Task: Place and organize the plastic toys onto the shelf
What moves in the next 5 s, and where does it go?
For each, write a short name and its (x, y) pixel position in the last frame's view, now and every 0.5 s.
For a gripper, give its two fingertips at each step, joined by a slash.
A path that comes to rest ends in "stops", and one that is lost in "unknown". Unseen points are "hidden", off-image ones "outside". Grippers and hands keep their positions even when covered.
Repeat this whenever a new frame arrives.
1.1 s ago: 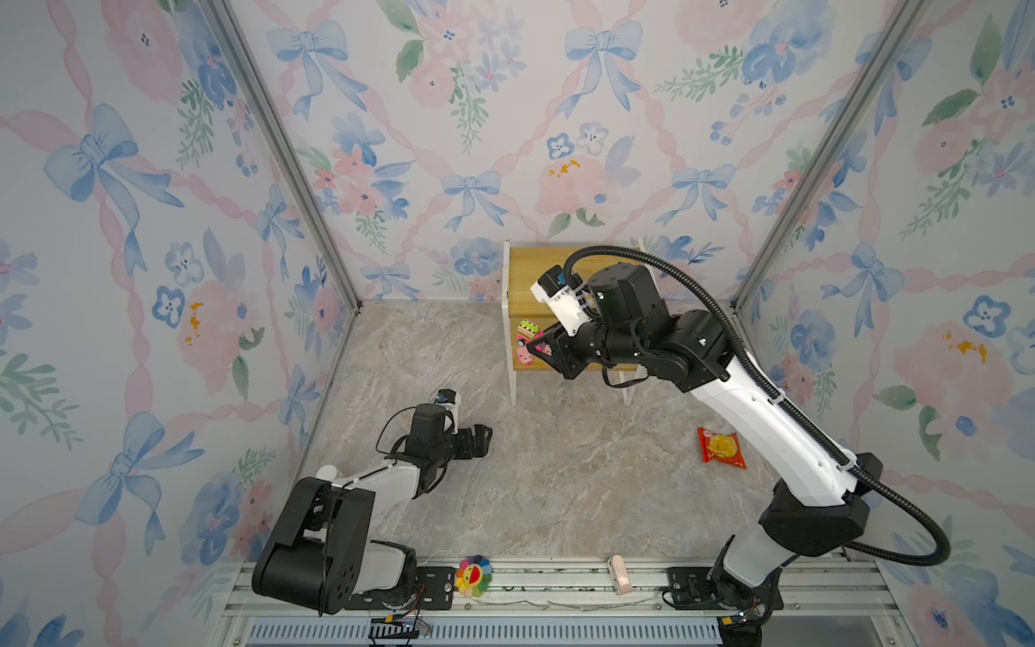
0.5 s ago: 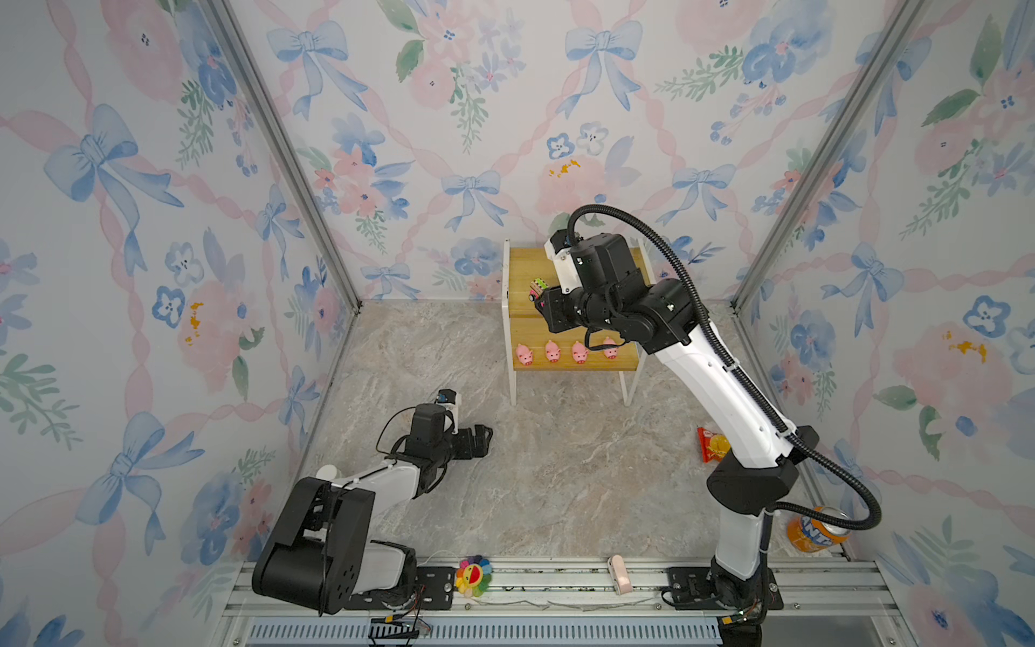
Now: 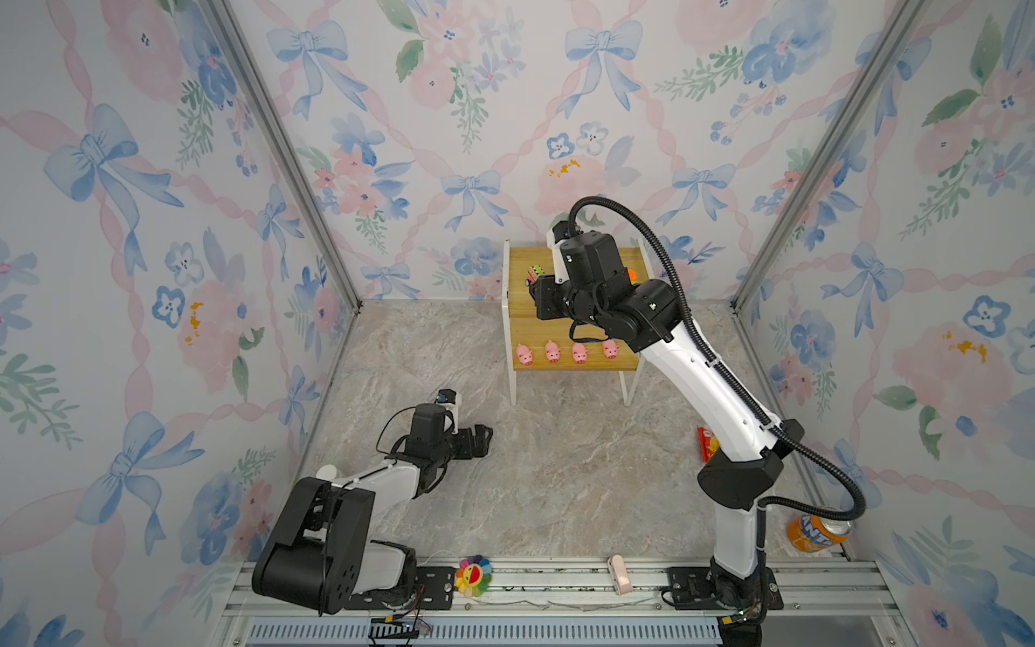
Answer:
right gripper: (529, 286)/(543, 280) (529, 286)/(543, 280) (531, 286)/(545, 281) (531, 287)/(546, 282) (526, 288)/(542, 283) (526, 288)/(542, 284) (525, 288)/(542, 285) (524, 290)/(543, 285) (524, 289)/(544, 284) (527, 288)/(548, 284) (596, 315)/(608, 321)

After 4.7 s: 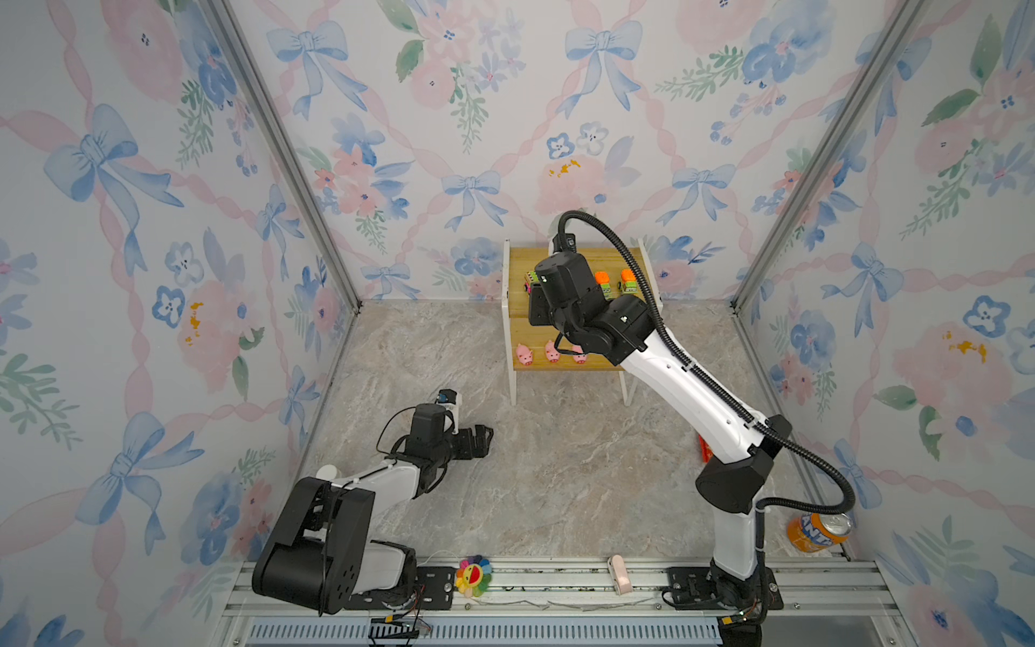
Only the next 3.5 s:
left gripper: (492, 430)/(488, 445) (492, 430)/(488, 445) (492, 415)/(490, 430) (476, 398)/(477, 415) (456, 390)/(459, 406) (452, 390)/(455, 407) (443, 391)/(446, 407) (443, 387)/(446, 405)
right gripper: (532, 290)/(551, 286) (639, 332)/(645, 345) (687, 408)/(695, 398) (685, 419)/(691, 402) (659, 414)/(659, 397) (659, 407)/(661, 390) stops

